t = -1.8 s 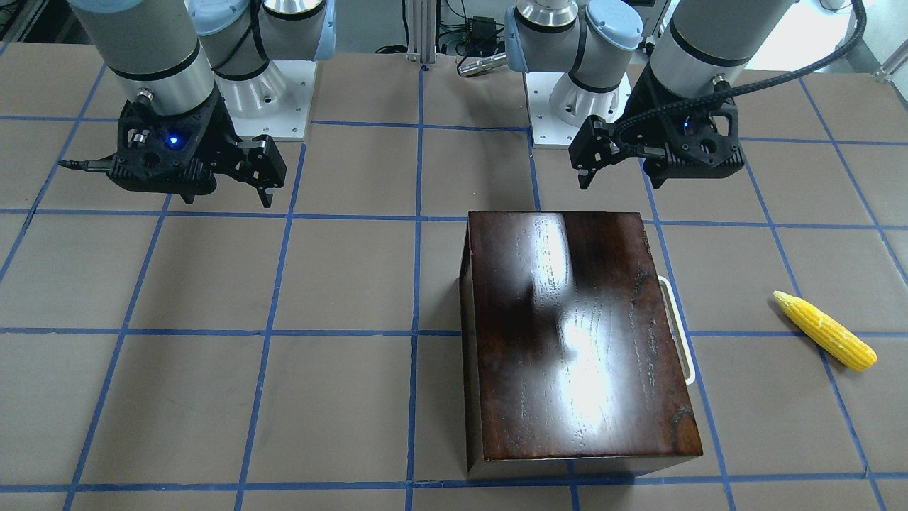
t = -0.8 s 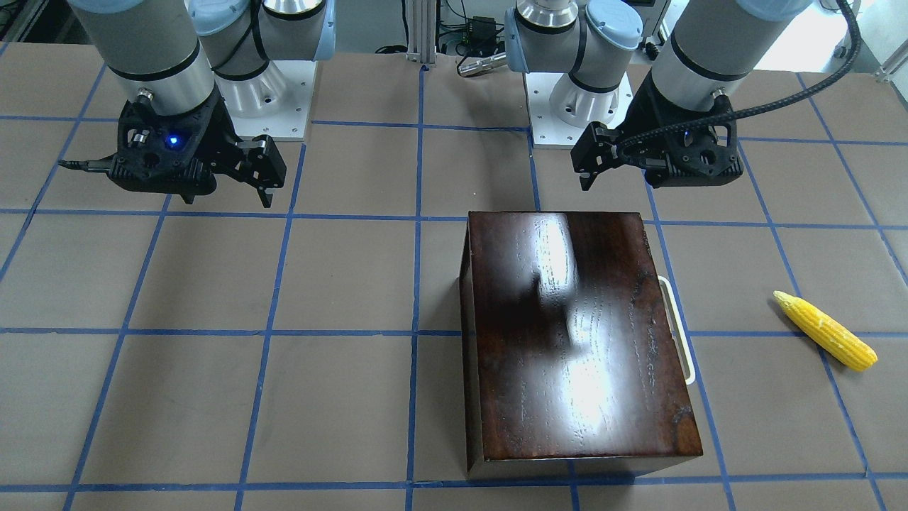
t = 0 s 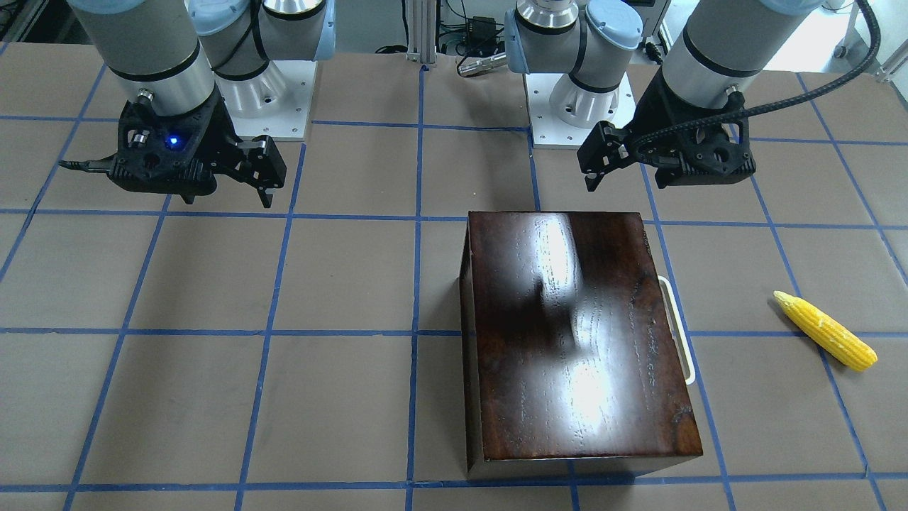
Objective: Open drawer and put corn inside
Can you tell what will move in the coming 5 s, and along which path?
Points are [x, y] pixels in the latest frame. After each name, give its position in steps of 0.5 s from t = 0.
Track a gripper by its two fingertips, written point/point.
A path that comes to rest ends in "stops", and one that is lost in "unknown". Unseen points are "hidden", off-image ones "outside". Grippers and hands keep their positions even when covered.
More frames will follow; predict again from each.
robot's left gripper: [653, 185]/[590, 187] [652, 186]/[589, 188] [653, 190]/[590, 192] [683, 192]/[619, 196] [761, 209]/[699, 216] [785, 260]/[727, 255] [756, 298]/[705, 288] [733, 321]/[686, 308] [717, 334]/[673, 320] [709, 339]/[667, 325] [702, 343]/[660, 327]

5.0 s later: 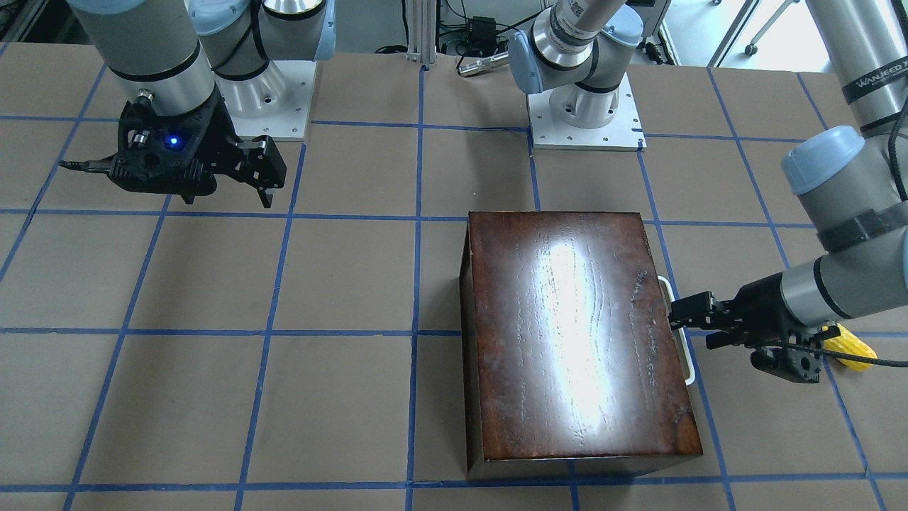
wooden drawer with white handle: [586, 339] [586, 339] [593, 339] [601, 339] [618, 339] [636, 339] [652, 339] [661, 339] [670, 339] stops
robot's left gripper: [702, 342]/[660, 327] [707, 351]/[664, 336] [713, 356]/[670, 340] [725, 357]/[681, 339] [738, 361]/[695, 342] [759, 365]/[713, 344] [782, 362]/[736, 341] [799, 365]/[752, 342] [814, 360]/[766, 338] [869, 330]/[817, 323] [894, 300]/[852, 311]

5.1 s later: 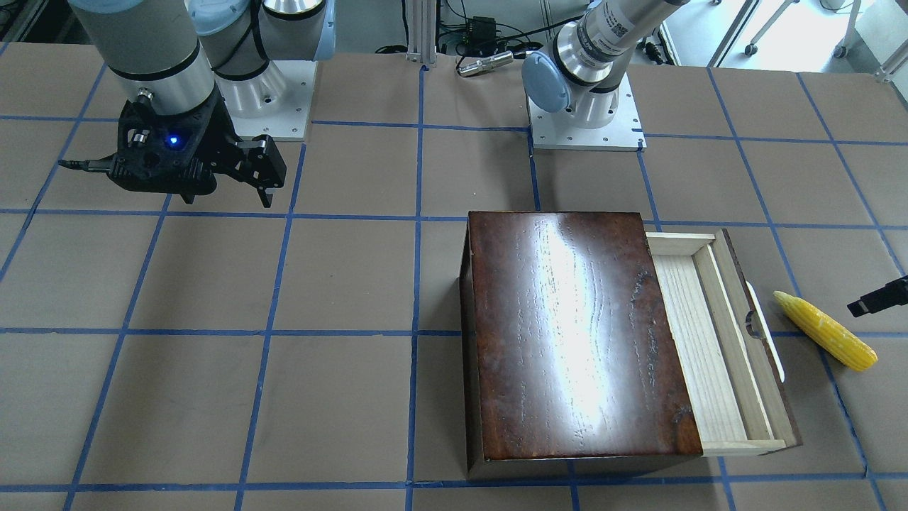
yellow corn cob: [826, 331] [826, 331] [826, 331] [826, 331] [834, 331] [847, 332] [874, 331] [874, 335] [812, 333] [767, 333] [744, 334]
robot's left gripper: [890, 298]/[851, 312] [863, 308]/[829, 328] [846, 319]/[814, 339] [842, 326]/[811, 345] [831, 334]/[816, 343] [853, 336]/[844, 342] [887, 339]/[876, 344] [885, 343]/[870, 345] [821, 338]/[804, 337] [756, 338]/[740, 335] [728, 337]/[713, 335]

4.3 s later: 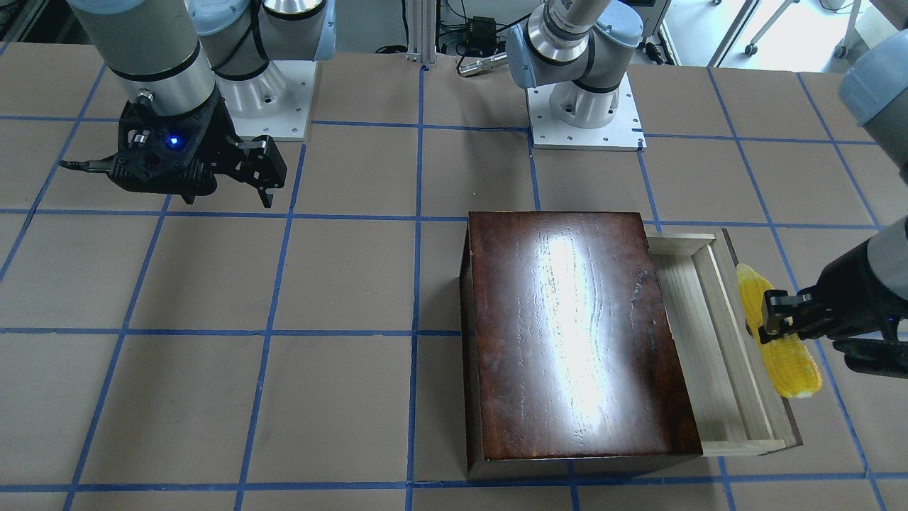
yellow corn cob: [777, 332] [754, 333] [731, 334] [713, 336] stops
robot's left gripper: [779, 339]/[762, 337] [738, 336]/[722, 334] [720, 339]/[706, 337] [716, 342]/[697, 339] [729, 346]/[681, 338] [736, 340]/[678, 329] [738, 320]/[672, 308] [652, 282]/[580, 273] [618, 239]/[548, 231] [622, 214]/[554, 207] [642, 206]/[577, 203]

